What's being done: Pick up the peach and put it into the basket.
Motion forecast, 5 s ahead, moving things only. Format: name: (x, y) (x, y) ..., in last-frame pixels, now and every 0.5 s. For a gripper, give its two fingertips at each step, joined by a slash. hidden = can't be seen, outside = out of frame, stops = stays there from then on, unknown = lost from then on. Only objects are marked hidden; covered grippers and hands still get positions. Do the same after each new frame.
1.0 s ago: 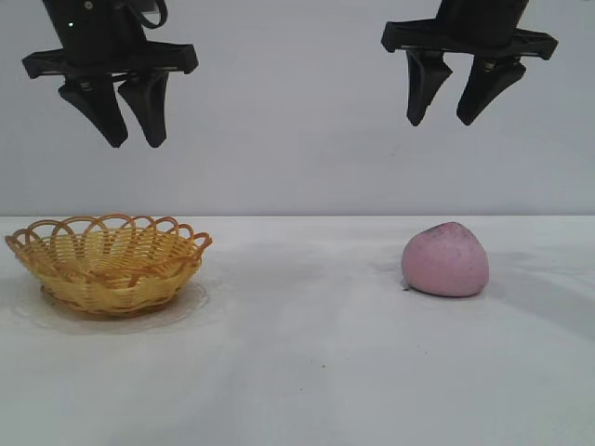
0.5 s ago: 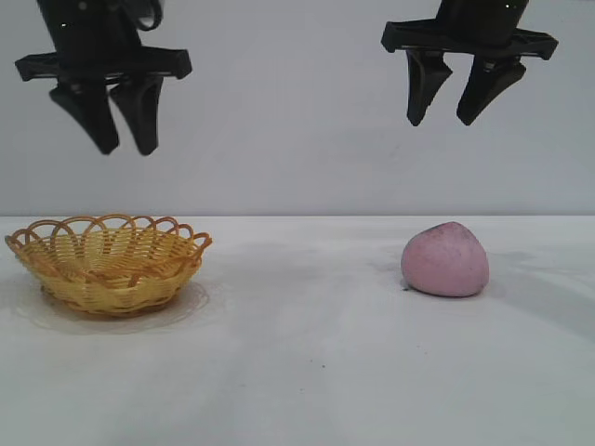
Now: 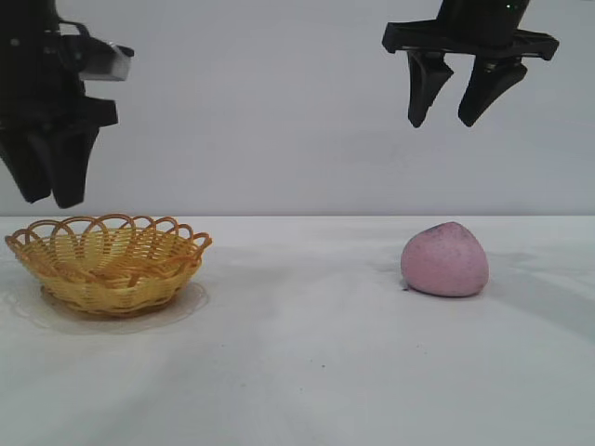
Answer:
yellow wicker basket: (109, 265) (145, 254) (279, 213) (292, 263) stops
left gripper: (33, 201)/(69, 206) (68, 247)/(99, 252) (192, 232)/(201, 205) (192, 285)/(204, 250) (142, 225)/(192, 196) (6, 203)/(17, 206) outside outside outside outside outside
right gripper: (416, 126)/(468, 126) (416, 127)/(468, 127) (419, 130)/(471, 129) (419, 130)/(471, 129) (419, 130)/(471, 129) (418, 130)/(470, 130) (420, 134)/(473, 133) (421, 136)/(475, 135) (425, 150)/(479, 149) (433, 184)/(489, 183) (442, 231)/(489, 230)

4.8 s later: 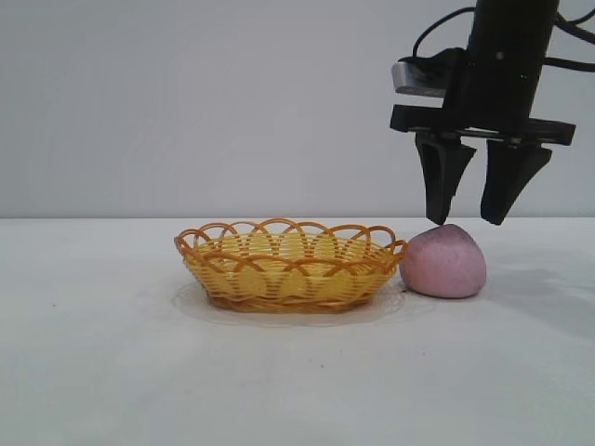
pink peach: (444, 260) (447, 265) (360, 183) (290, 183) (287, 242) (288, 253) stops
right gripper: (438, 224)/(495, 224) (450, 247)/(478, 243) (366, 166)/(386, 159) (293, 166)/(313, 157) (276, 212)/(313, 212) (365, 153)/(418, 156) (506, 135)/(541, 136) outside outside outside outside

